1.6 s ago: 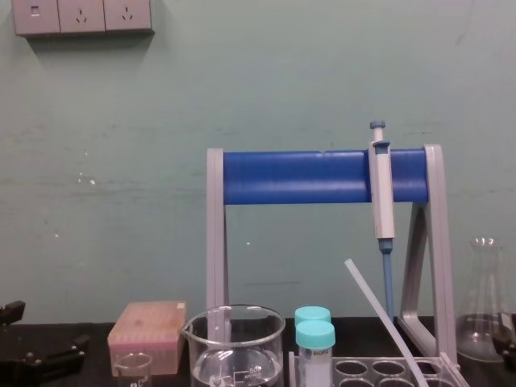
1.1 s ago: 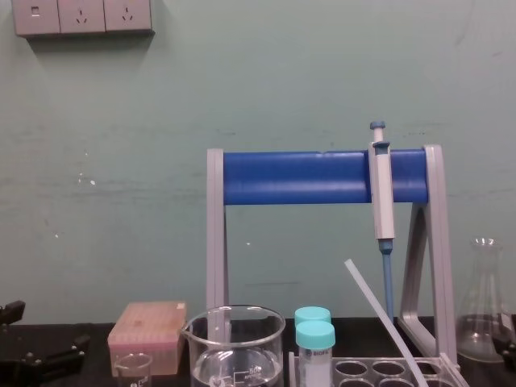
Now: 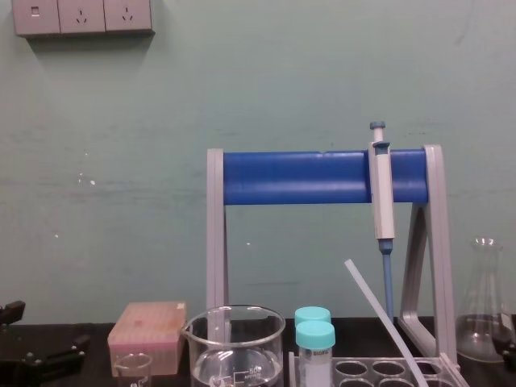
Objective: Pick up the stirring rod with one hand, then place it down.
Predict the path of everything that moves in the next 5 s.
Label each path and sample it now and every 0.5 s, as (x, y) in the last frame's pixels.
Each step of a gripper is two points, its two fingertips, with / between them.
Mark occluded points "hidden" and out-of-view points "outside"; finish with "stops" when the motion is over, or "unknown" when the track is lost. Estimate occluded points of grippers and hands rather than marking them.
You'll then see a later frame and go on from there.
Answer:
white translucent stirring rod: (402, 347) (402, 347) (402, 347) (402, 347) (402, 347) (402, 347) (402, 347) (402, 347) (402, 345) (405, 297) (411, 218)
right black gripper: (497, 343)/(514, 318) (459, 316)/(488, 286) (421, 290)/(460, 254) (385, 272)/(430, 234) (361, 298)/(399, 267) (351, 321)/(387, 292) (353, 318)/(386, 293) (360, 313)/(380, 296) (368, 310)/(378, 301) (378, 259)/(387, 252) (390, 175)/(401, 169)

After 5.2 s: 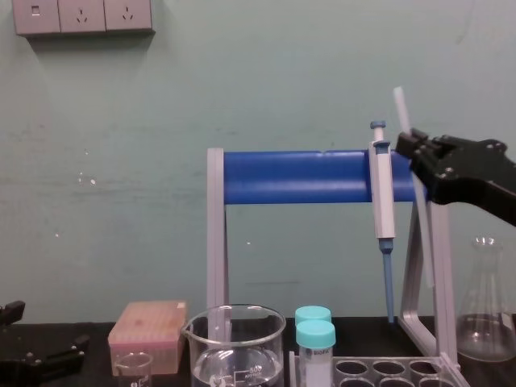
white translucent stirring rod: (418, 188) (446, 190) (446, 203) stops
right black gripper: (401, 144)/(414, 138) (435, 146)/(451, 140) (435, 156)/(451, 149) stops

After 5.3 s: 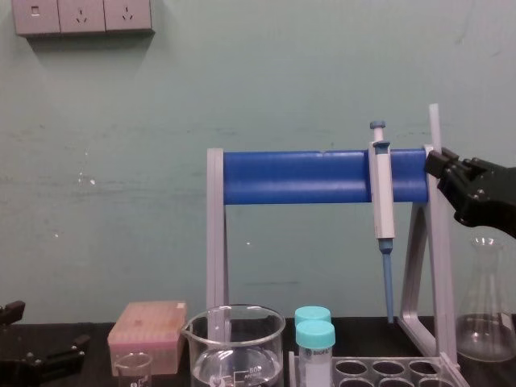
white translucent stirring rod: (441, 210) (419, 240) (417, 262) (426, 269) (430, 281) (426, 304) (422, 324) (422, 327) (413, 336) (407, 343) (404, 345)
right black gripper: (431, 163)/(445, 156) (406, 190)/(421, 185) (401, 210)/(415, 204) (408, 217)/(423, 211) (412, 228)/(427, 223) (409, 252)/(423, 248) (404, 272)/(418, 268) (403, 276)/(418, 273) (396, 276)/(415, 270) (390, 266)/(421, 257) (389, 251)/(433, 238)

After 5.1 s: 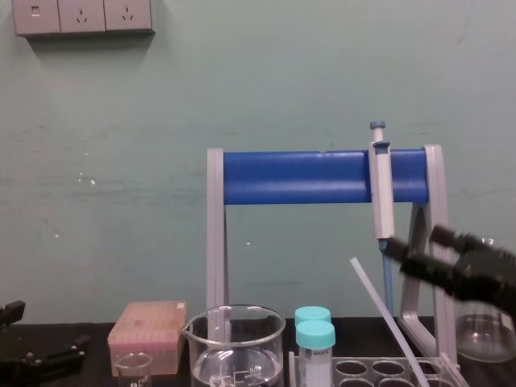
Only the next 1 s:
right black gripper: (389, 248)/(435, 234) (455, 250)/(503, 236) (466, 284)/(514, 268)

